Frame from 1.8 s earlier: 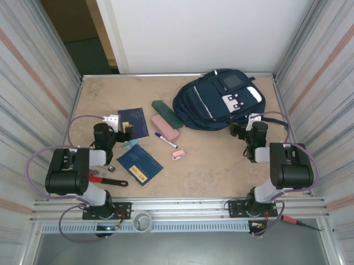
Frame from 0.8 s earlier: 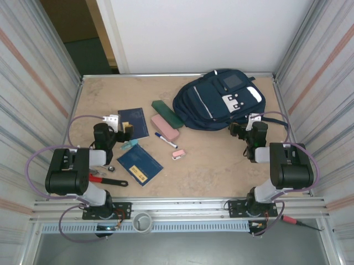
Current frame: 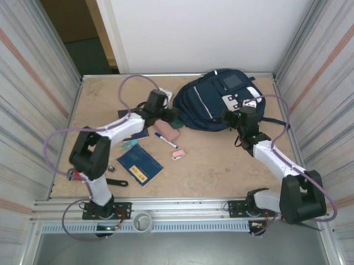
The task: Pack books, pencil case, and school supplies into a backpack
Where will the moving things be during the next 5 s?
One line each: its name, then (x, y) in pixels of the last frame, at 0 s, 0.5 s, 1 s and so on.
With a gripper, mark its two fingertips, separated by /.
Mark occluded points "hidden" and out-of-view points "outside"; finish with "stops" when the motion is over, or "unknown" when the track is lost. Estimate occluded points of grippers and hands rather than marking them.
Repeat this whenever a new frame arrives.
navy backpack: (219, 101) (219, 101) (219, 101) (219, 101) (217, 101) (213, 101) (210, 101) stops
pink pencil case: (165, 128) (163, 128) (149, 125) stops
green glasses case: (168, 114) (167, 114) (160, 114) stops
white marker with blue cap: (166, 140) (163, 140) (147, 135) (145, 135) (145, 135) (145, 135) (145, 135) hidden hidden hidden hidden
left gripper: (176, 119)/(179, 111) (177, 126)/(180, 121) (168, 128)/(171, 122) (180, 133)/(184, 126) (190, 133)/(192, 127) (199, 133)/(199, 127) (208, 133)/(206, 126) (209, 131)/(205, 125) (207, 129)/(203, 124) (209, 131)/(204, 125) (213, 126)/(209, 121)
right gripper: (223, 112)/(222, 120) (225, 116)/(223, 124) (233, 113)/(232, 121) (237, 116)/(239, 122) (232, 114)/(235, 119) (226, 111)/(228, 116) (219, 108)/(221, 112) (219, 109)/(221, 112) (221, 111)/(223, 114) (222, 113)/(224, 116) (219, 110)/(221, 113)

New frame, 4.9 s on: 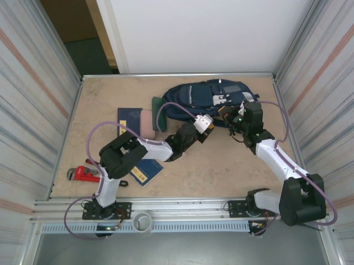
navy backpack: (210, 102) (210, 102) (210, 102) (213, 102) (213, 103) (214, 104) (216, 105) (218, 105) (220, 107) stops
left gripper: (213, 128)/(209, 122) (213, 120)/(210, 118) (212, 121)/(210, 119) (197, 125)/(195, 123) (194, 130)/(192, 128) (200, 136)/(198, 134) (201, 139)/(199, 136) (196, 138)/(194, 136) (196, 138)/(194, 136) (201, 143)/(199, 141) (194, 140)/(193, 138)
right gripper: (219, 110)/(221, 113) (219, 108)/(221, 112) (220, 111)/(221, 114) (227, 115)/(228, 119) (229, 119)/(231, 122) (223, 125)/(230, 134) (218, 129)/(225, 137) (222, 127)/(224, 130) (222, 126)/(228, 133) (218, 133)/(225, 141) (225, 130)/(227, 133)

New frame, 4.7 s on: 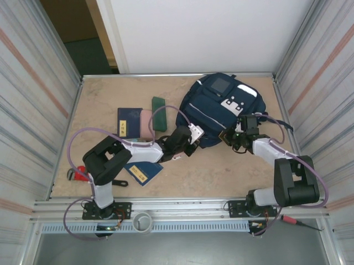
navy backpack: (219, 109) (219, 109) (218, 110) (217, 111) (218, 113) (218, 116) (218, 117) stops
left gripper: (199, 143)/(197, 141) (191, 138)/(190, 136) (193, 141)/(191, 138) (194, 143)/(192, 141) (203, 147)/(201, 145) (211, 151)/(210, 148) (209, 152)/(208, 149) (198, 145)/(197, 143) (198, 144)/(196, 141) (200, 145)/(198, 142) (188, 136)/(186, 134)
right gripper: (220, 135)/(222, 138) (228, 127)/(230, 130) (223, 131)/(225, 134) (218, 135)/(220, 139) (223, 136)/(228, 143) (227, 137)/(236, 148) (231, 140)/(236, 147) (236, 138)/(238, 141) (233, 142)/(241, 151) (229, 150)/(233, 155) (237, 148)/(240, 151)

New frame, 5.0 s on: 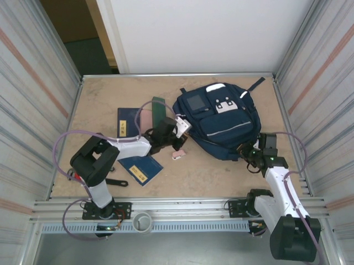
navy backpack: (219, 119) (215, 118) (214, 118) (212, 117) (211, 117) (208, 116) (206, 114) stops
left gripper: (188, 136)/(186, 134) (182, 126)/(181, 124) (192, 132)/(192, 129) (203, 137)/(204, 134) (213, 143)/(216, 139) (204, 125)/(207, 121) (202, 118)/(205, 114) (182, 124)/(185, 117) (149, 149)/(149, 140) (139, 162)/(137, 153) (138, 166)/(136, 157)
right gripper: (237, 148)/(240, 151) (225, 149)/(227, 152) (224, 148)/(227, 151) (224, 147)/(226, 150) (223, 146)/(225, 149) (221, 135)/(221, 143) (216, 128)/(215, 138) (197, 133)/(199, 144) (159, 145)/(164, 157) (145, 150)/(149, 161) (143, 151)/(147, 160)

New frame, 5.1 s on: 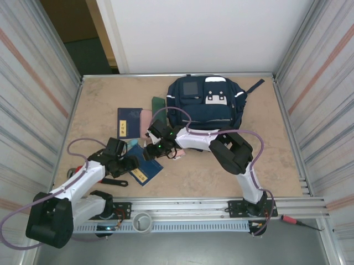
blue book with yellow label: (140, 165) (141, 165) (142, 166) (141, 166) (141, 165) (166, 135) (209, 114) (237, 116) (239, 124) (241, 132) (222, 137)
left gripper: (138, 167)/(136, 158) (135, 167)/(133, 159) (133, 168)/(130, 160) (131, 168)/(127, 160) (131, 164)/(127, 156) (141, 149)/(139, 139) (170, 135)/(173, 127) (194, 128)/(199, 123) (198, 124)/(202, 119) (202, 120)/(205, 116) (200, 105)/(203, 102)
right gripper: (143, 151)/(147, 160) (144, 151)/(147, 159) (146, 151)/(148, 158) (146, 152)/(147, 157) (144, 151)/(146, 155) (172, 123)/(173, 127) (218, 106)/(218, 110) (247, 111)/(246, 114) (248, 120)/(247, 123) (250, 128)/(249, 131) (233, 131)/(232, 134)

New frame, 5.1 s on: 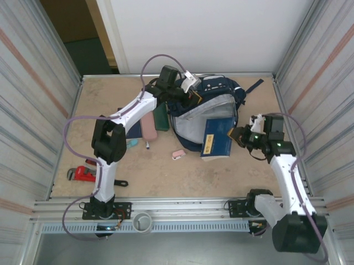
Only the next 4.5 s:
blue book with yellow label: (217, 138) (208, 116) (200, 108) (201, 109) (202, 110) (202, 110) hidden hidden hidden hidden
left gripper: (199, 102)/(202, 99) (200, 100)/(203, 97) (200, 99)/(202, 96) (201, 102)/(204, 99) (202, 103)/(205, 100) (191, 106)/(193, 101) (162, 110)/(161, 104) (134, 114)/(130, 107) (126, 119)/(123, 110) (125, 121)/(122, 114)
right gripper: (229, 131)/(228, 135) (218, 114)/(217, 117) (213, 107)/(212, 110) (213, 110)/(213, 113) (213, 111)/(213, 116) (206, 113)/(207, 120) (188, 118)/(190, 127) (171, 122)/(173, 134) (168, 122)/(170, 137) (168, 121)/(172, 139)

